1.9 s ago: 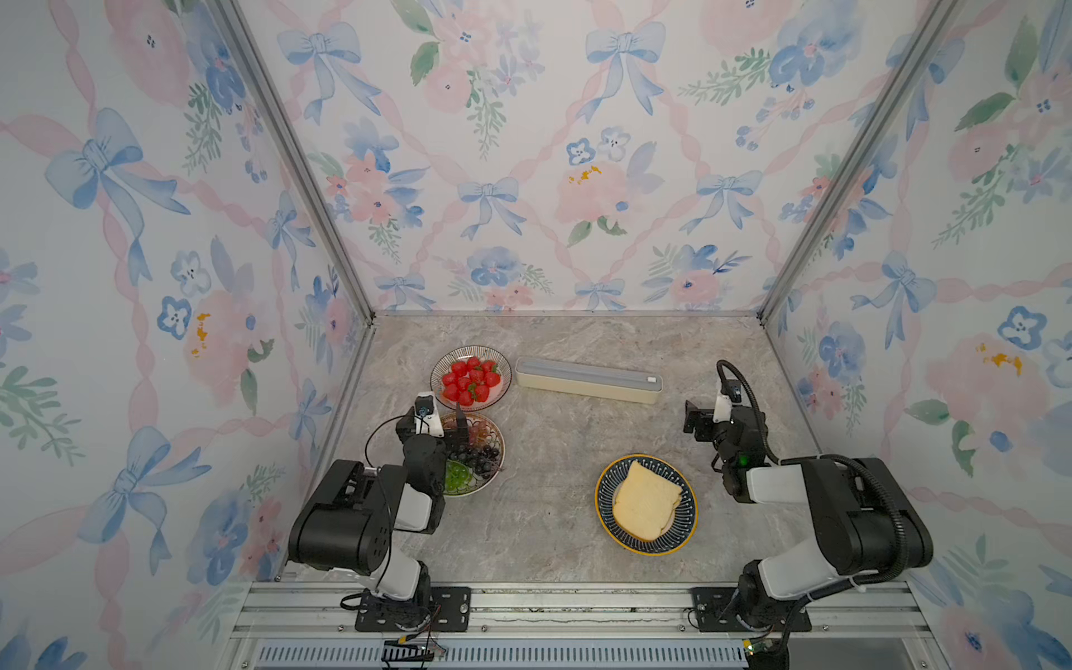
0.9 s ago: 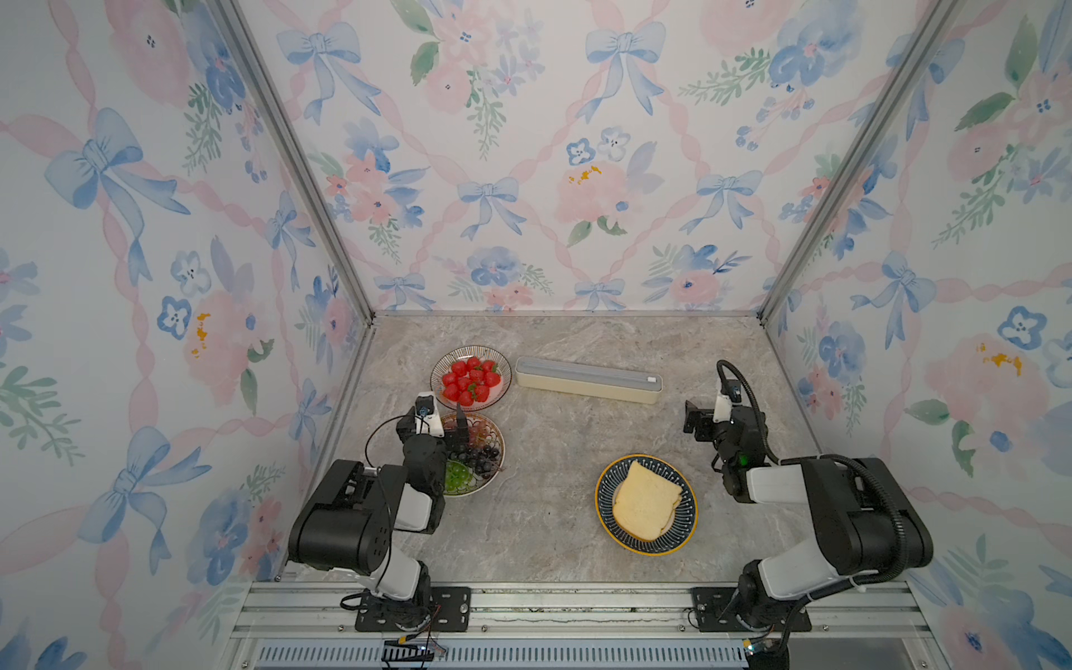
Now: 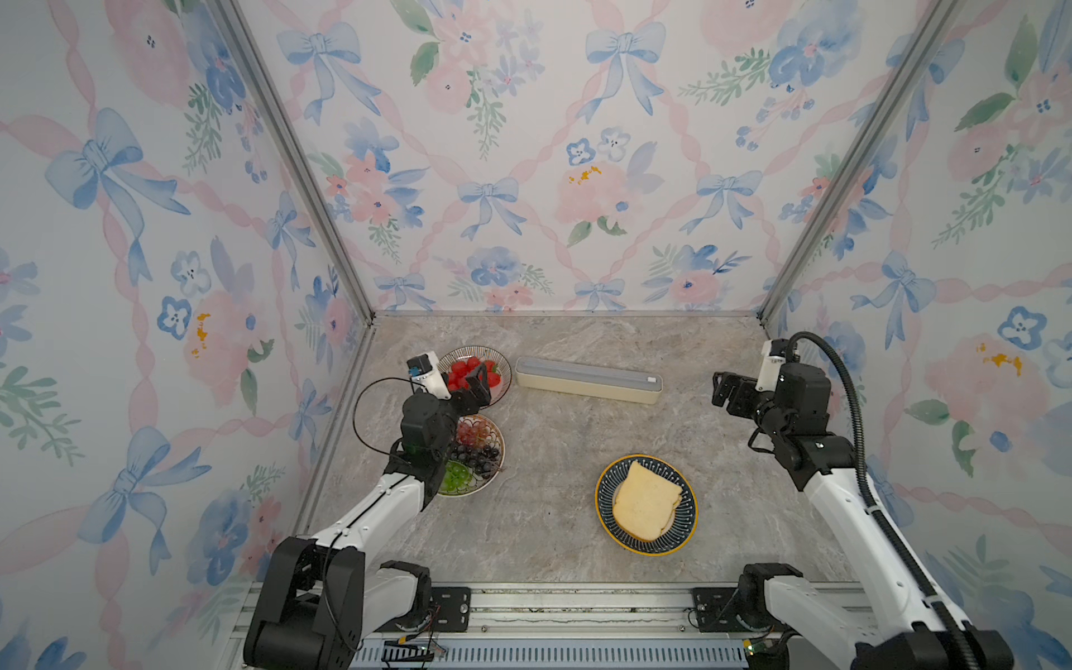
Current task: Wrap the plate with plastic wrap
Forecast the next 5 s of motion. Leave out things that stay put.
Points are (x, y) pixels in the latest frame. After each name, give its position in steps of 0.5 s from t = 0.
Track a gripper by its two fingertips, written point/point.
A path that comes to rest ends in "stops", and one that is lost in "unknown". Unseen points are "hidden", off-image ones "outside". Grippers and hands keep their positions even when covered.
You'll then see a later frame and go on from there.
patterned plate with bread: (645, 504) (645, 504) (645, 504) (645, 504) (632, 492) (608, 460) (602, 448) (595, 437) stops
robot's left gripper: (448, 374)/(484, 366) (537, 412)/(572, 418) (573, 464)/(601, 467) (584, 508)/(610, 507) (595, 514)/(620, 512) (576, 477)/(603, 469) (553, 443)/(582, 436) (506, 336)/(541, 333) (523, 343)/(554, 341) (536, 369)/(567, 370) (527, 360)/(561, 363)
robot's right gripper: (716, 375)/(761, 385) (713, 437)/(748, 461) (676, 474)/(710, 497) (666, 492)/(697, 517) (644, 489)/(674, 513) (611, 447)/(639, 468) (606, 426)/(632, 445) (648, 395)/(673, 416) (650, 397)/(678, 416) (656, 398)/(686, 415) (668, 378)/(699, 394)

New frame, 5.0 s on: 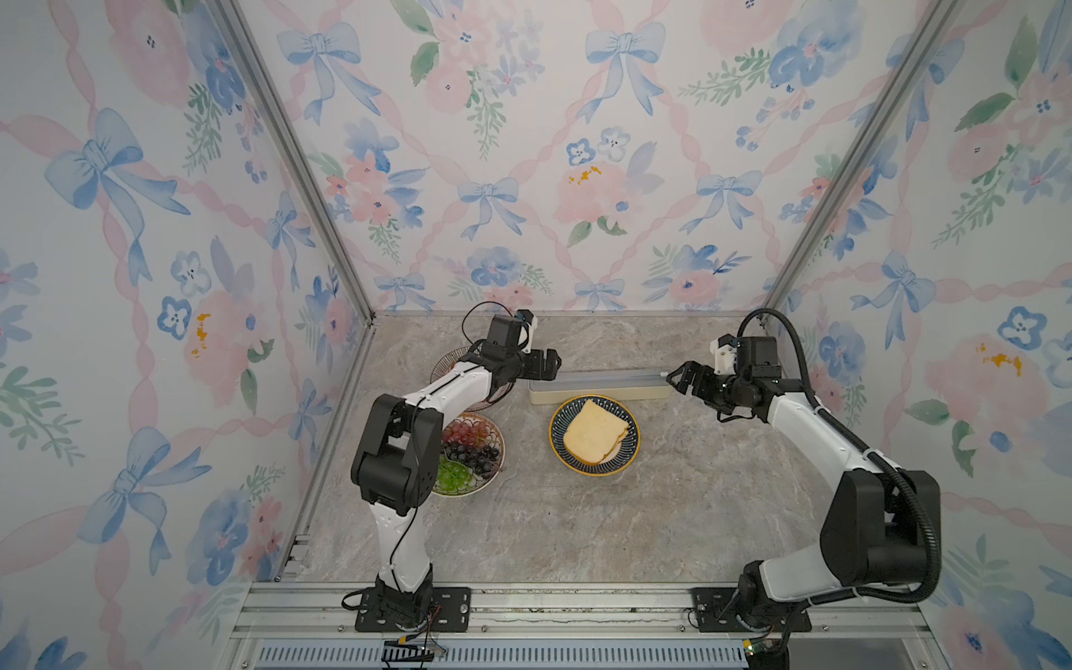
robot's left gripper: (527, 360)/(561, 363) (535, 365)/(563, 366) (543, 375)/(570, 375) (560, 374)/(585, 375) (586, 373)/(608, 375) (580, 351)/(602, 355) (529, 339)/(548, 352) (546, 358)/(559, 371) (556, 366)/(561, 372) stops
robot's right gripper: (668, 379)/(699, 394) (663, 374)/(694, 388) (657, 360)/(685, 374) (646, 368)/(673, 381) (639, 370)/(665, 383) (637, 368)/(662, 381) (651, 364)/(679, 364) (647, 371)/(676, 367) (643, 372)/(670, 366) (613, 371)/(634, 352) (580, 371)/(592, 350)

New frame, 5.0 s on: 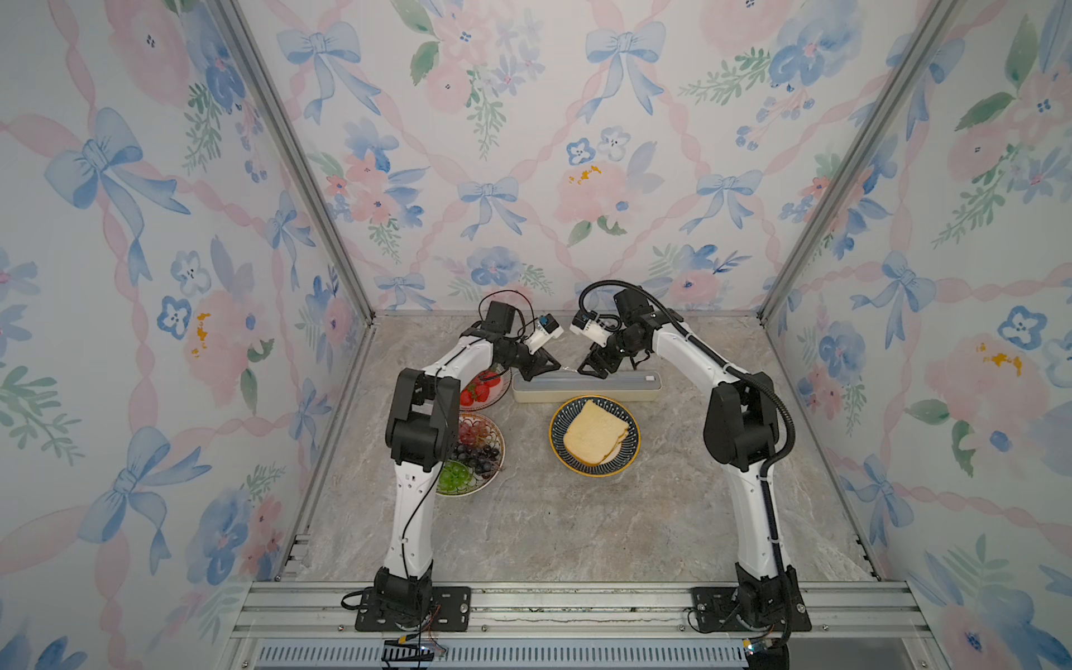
long plastic wrap dispenser: (585, 385) (585, 386) (585, 387) (586, 387) (586, 380) (594, 370) (599, 365) (600, 357) (605, 349) (603, 353) (598, 357)
clear plastic wrap sheet: (580, 372) (580, 372) (582, 372) (584, 372) (587, 366) (594, 357) (598, 350) (600, 340) (604, 331) stops
robot's left gripper: (560, 366)/(560, 366) (560, 365)/(560, 366) (560, 365)/(560, 365) (559, 364)/(560, 364) (563, 356)/(564, 357) (567, 343)/(567, 344) (571, 330)/(571, 331) (573, 317)/(573, 317) (573, 305)/(574, 306) stops
robot's right gripper: (580, 371)/(592, 350) (580, 373)/(588, 359) (591, 375)/(597, 365) (607, 374)/(608, 372) (617, 369)/(617, 368) (624, 347)/(625, 346) (629, 340)/(630, 339) (634, 322)/(634, 321) (635, 306)/(636, 305) stops

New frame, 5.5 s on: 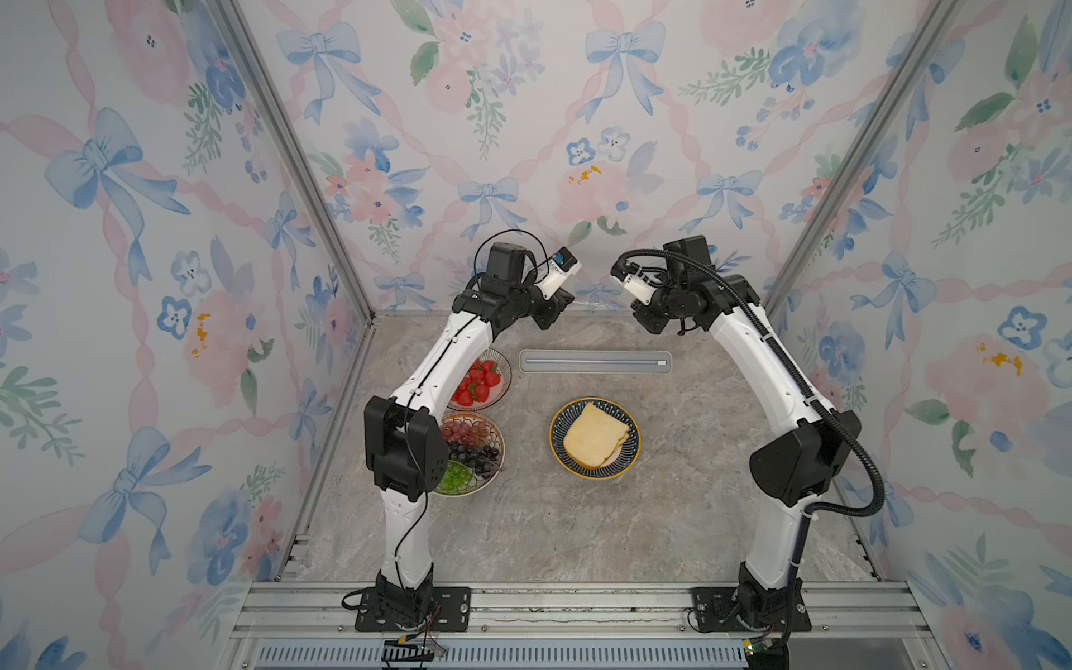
long plastic wrap dispenser: (595, 360) (601, 358) (600, 362) (595, 368) (595, 370) (593, 373) (590, 376) (593, 377) (593, 382) (610, 381) (611, 380)
robot's left gripper: (572, 297)/(573, 298) (571, 295)/(571, 296) (570, 293)/(571, 294) (570, 292)/(571, 293) (571, 288)/(572, 289) (572, 287)/(573, 288) (574, 283)/(574, 284) (575, 278)/(576, 279) (578, 272)/(579, 273) (577, 255)/(578, 257) (573, 286)/(591, 328)
robot's right gripper: (634, 306)/(635, 305) (635, 298)/(636, 297) (634, 298)/(635, 297) (634, 299)/(635, 298) (636, 296)/(637, 295) (637, 296)/(638, 294) (639, 294)/(640, 292) (641, 290)/(642, 289) (644, 285)/(645, 284) stops

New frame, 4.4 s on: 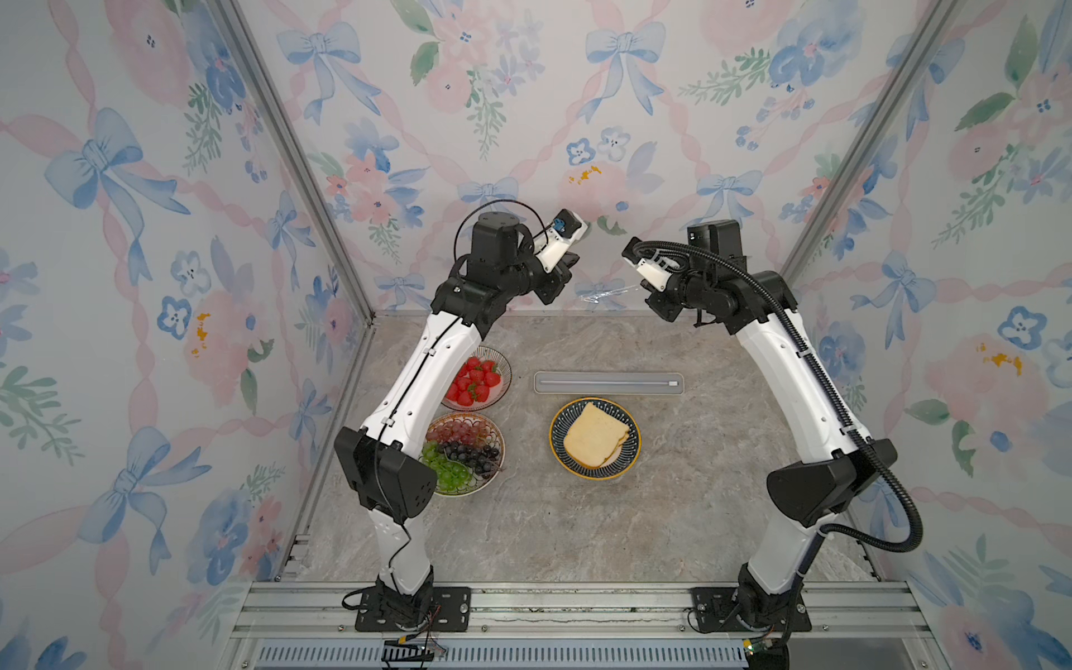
clear plastic wrap sheet: (608, 330) (610, 335) (613, 340) (613, 339) (612, 336) (610, 333) (609, 327) (606, 328) (602, 359) (597, 411) (594, 433)
robot's left gripper: (577, 258)/(578, 259) (571, 284)/(590, 327) (585, 305)/(592, 323) (591, 309)/(592, 310) (583, 282)/(583, 283) (582, 268)/(583, 269) (583, 264)/(584, 266) (586, 270)/(586, 272) (569, 318)/(570, 320) (560, 427)/(561, 428) (558, 483)/(559, 484)
robot's right gripper: (643, 284)/(644, 282) (647, 283)/(648, 282) (647, 284)/(648, 282) (647, 285)/(648, 284) (653, 277)/(654, 275) (655, 267)/(656, 265) (657, 263)/(658, 262) (650, 271)/(651, 270) (640, 331)/(641, 330) (633, 433)/(634, 432) (625, 491)/(626, 490)

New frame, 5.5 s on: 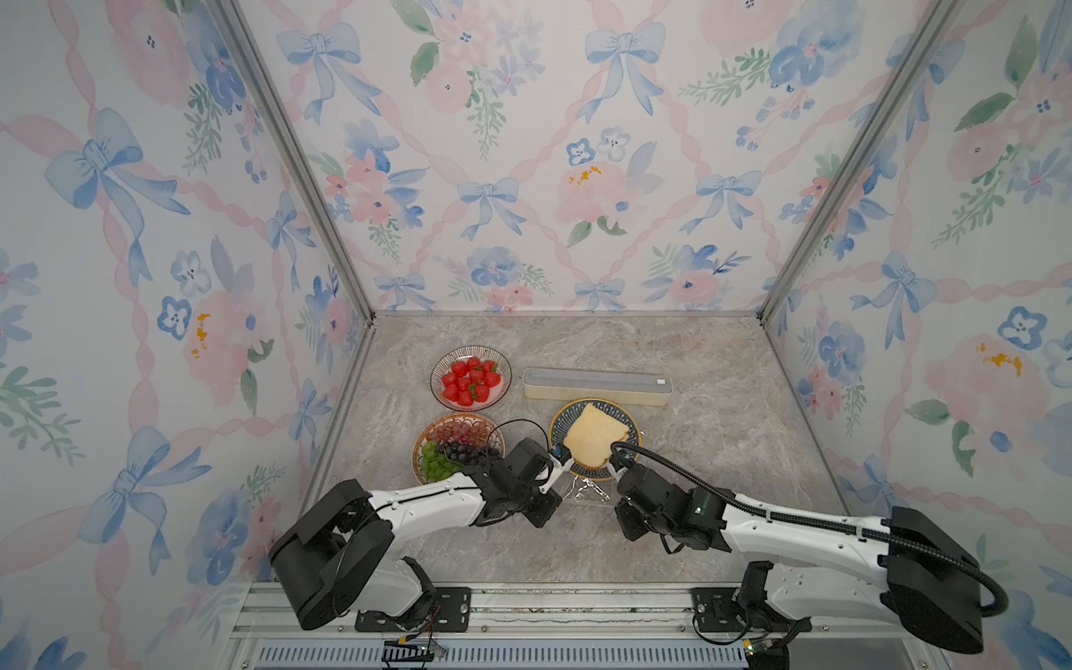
robot's left gripper: (556, 502)/(556, 502) (557, 480)/(558, 480) (546, 460)/(557, 465) (528, 453)/(555, 456) (545, 472)/(569, 464) (550, 454)/(573, 444) (553, 446)/(575, 438) (551, 436)/(573, 430) (558, 444)/(581, 440) (551, 456)/(575, 452) (568, 402)/(594, 409)
robot's right gripper: (620, 506)/(621, 505) (620, 486)/(622, 486) (626, 480)/(638, 477) (621, 473)/(652, 483) (595, 464)/(614, 489) (612, 437)/(630, 463) (618, 434)/(642, 456) (616, 428)/(645, 444) (600, 439)/(631, 454) (605, 451)/(636, 466) (697, 421)/(722, 442)

